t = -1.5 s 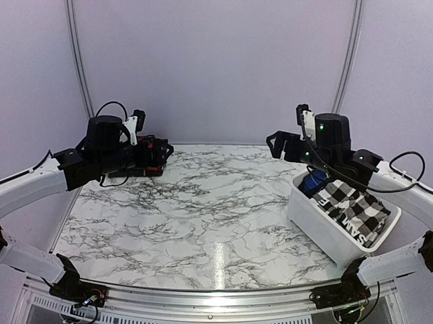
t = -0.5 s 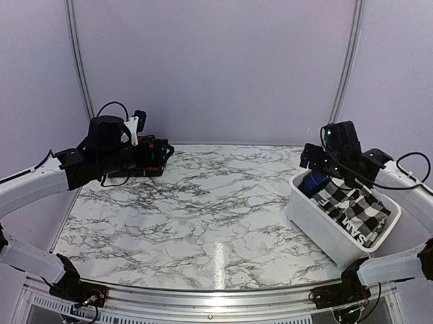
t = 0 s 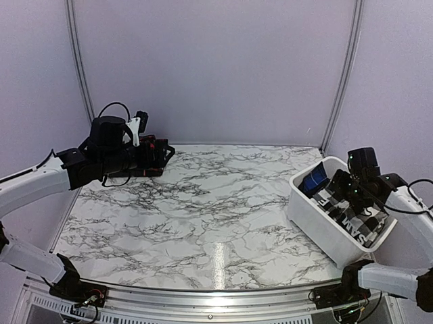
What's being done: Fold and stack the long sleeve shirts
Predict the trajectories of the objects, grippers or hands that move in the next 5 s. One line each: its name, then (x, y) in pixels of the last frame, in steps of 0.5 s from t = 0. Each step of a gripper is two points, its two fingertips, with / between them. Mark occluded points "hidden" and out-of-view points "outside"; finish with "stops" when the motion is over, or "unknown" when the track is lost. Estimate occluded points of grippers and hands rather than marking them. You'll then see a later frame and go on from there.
black and white checkered shirt: (350, 214) (350, 209) (349, 203) (338, 172) (300, 136) (239, 131) (234, 167) (229, 203) (229, 208) stops
blue plaid shirt: (323, 186) (323, 186) (323, 186) (334, 190) (345, 194) stops
robot's left gripper: (151, 152)/(174, 151) (152, 153)/(174, 151) (152, 153)/(174, 151) (153, 152)/(176, 150) (153, 152)/(176, 150) (148, 151)/(172, 149) (144, 153)/(168, 151) (141, 163)/(164, 158) (167, 186)/(189, 184) (169, 186)/(191, 185) (165, 184)/(187, 182)
robot's right gripper: (333, 182)/(352, 195) (339, 203)/(345, 207) (343, 185)/(343, 185) (338, 123)/(338, 123) (307, 58)/(307, 58) (235, 71)/(235, 71) (230, 90)/(230, 90) (187, 199)/(205, 189) (232, 173)/(249, 172) (235, 190)/(252, 188) (234, 187)/(237, 187)

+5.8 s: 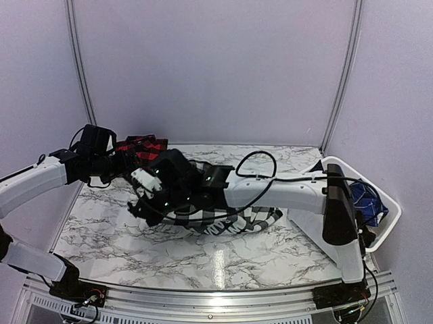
black and white checkered shirt: (210, 202) (200, 219) (200, 219) (199, 219) (194, 224) (189, 230) (187, 231) (187, 231) (185, 228) (181, 223) (177, 221)
white plastic bin: (340, 213) (340, 213) (340, 213) (341, 213) (346, 212) (351, 212) stops
blue plaid shirt: (343, 194) (343, 194) (343, 194) (345, 195) (349, 195) (354, 195) (356, 196) stops
robot's left gripper: (119, 172)/(141, 161) (123, 177)/(144, 168) (159, 194)/(182, 193) (155, 203)/(173, 204) (148, 220)/(150, 220) (139, 236)/(147, 236) (150, 194)/(168, 196) (199, 188)/(217, 198) (214, 194)/(222, 200) (199, 166)/(199, 166) (176, 148)/(176, 148)
robot's right gripper: (136, 212)/(136, 212) (147, 218)/(158, 207) (215, 201)/(226, 198) (258, 196)/(268, 195) (275, 186)/(284, 186) (289, 183)/(299, 183) (267, 178)/(279, 177) (260, 187)/(272, 186) (258, 200)/(270, 199) (246, 204)/(258, 203) (217, 195)/(229, 193)

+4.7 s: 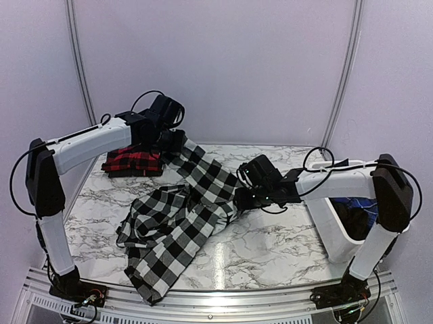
black and white checkered shirt: (178, 220) (178, 223) (180, 228) (191, 231) (191, 229) (191, 229) (190, 228) (202, 223) stops
robot's left gripper: (177, 145)/(177, 145) (188, 152)/(188, 152) (250, 193)/(252, 193) (231, 186)/(244, 189) (181, 180)/(196, 182) (169, 197)/(178, 198) (149, 206)/(149, 206) (139, 214)/(139, 214) (128, 214)/(136, 213) (136, 171)/(150, 168) (136, 186)/(151, 179)
robot's right gripper: (234, 202)/(245, 201) (219, 188)/(232, 186) (277, 156)/(292, 158) (256, 184)/(271, 184) (252, 202)/(266, 202) (248, 209)/(261, 210) (258, 199)/(258, 199) (269, 184)/(269, 184) (268, 177)/(270, 177) (260, 181)/(271, 179) (250, 184)/(261, 182)

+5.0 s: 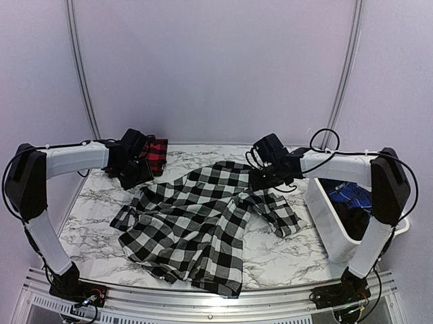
black and white checkered shirt: (202, 221) (202, 221) (201, 220) (194, 214) (191, 212) stops
robot's left gripper: (136, 185)/(151, 179) (147, 187)/(151, 184) (152, 176)/(152, 176) (150, 143)/(150, 143) (144, 153)/(155, 148) (157, 167)/(175, 162) (192, 247)/(207, 250) (186, 262)/(201, 264) (184, 250)/(197, 252) (193, 245)/(205, 248) (203, 256)/(213, 261)
robot's right gripper: (250, 184)/(262, 181) (249, 188)/(261, 186) (248, 189)/(260, 187) (248, 189)/(260, 187) (241, 201)/(254, 198) (261, 202)/(275, 200) (272, 204)/(285, 203) (276, 209)/(290, 209) (260, 200)/(276, 199) (257, 203)/(270, 201) (259, 203)/(269, 201)

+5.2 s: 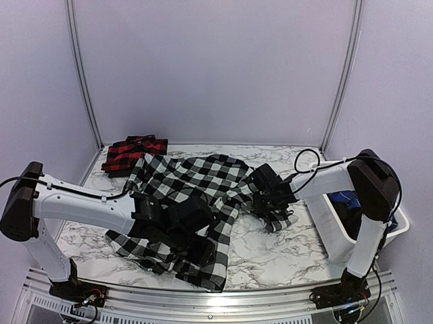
black and white checkered shirt: (191, 212) (191, 212) (191, 211) (192, 207) (193, 206) (194, 206) (194, 206) (196, 206) (194, 203) (188, 200) (187, 202)
robot's left gripper: (204, 258)/(215, 262) (209, 269)/(218, 274) (214, 275)/(224, 280) (225, 280)/(231, 284) (226, 274)/(227, 274) (204, 257)/(217, 263) (189, 254)/(201, 259) (151, 214)/(161, 213) (143, 215)/(150, 213) (130, 205)/(137, 202) (151, 205)/(162, 204)
robot's right gripper: (259, 204)/(269, 203) (268, 195)/(268, 195) (274, 157)/(274, 157) (290, 119)/(290, 119) (313, 102)/(313, 102) (323, 94)/(323, 94) (320, 94)/(320, 94) (327, 90)/(327, 90) (321, 94)/(321, 94) (320, 98)/(320, 98) (309, 117)/(309, 117)

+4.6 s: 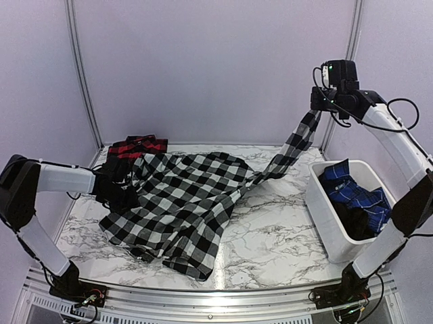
black and white checkered shirt: (187, 200) (187, 202) (187, 202) (187, 202) (187, 202) (189, 204) (192, 207) (194, 209) (194, 212) (194, 215) (194, 204)
robot's left gripper: (131, 208)/(140, 205) (163, 219)/(173, 219) (187, 253)/(197, 255) (179, 245)/(190, 248) (178, 245)/(186, 247) (192, 246)/(192, 246) (216, 266)/(216, 266) (215, 274)/(223, 281) (181, 239)/(190, 240) (165, 202)/(173, 200) (171, 182)/(177, 180)
robot's right gripper: (318, 99)/(318, 99) (308, 116)/(308, 116) (305, 116)/(305, 116) (304, 116)/(304, 116) (302, 113)/(302, 113) (302, 101)/(302, 101) (313, 94)/(313, 94) (321, 100)/(321, 100) (296, 106)/(297, 106) (255, 182)/(255, 182) (247, 174)/(247, 174)

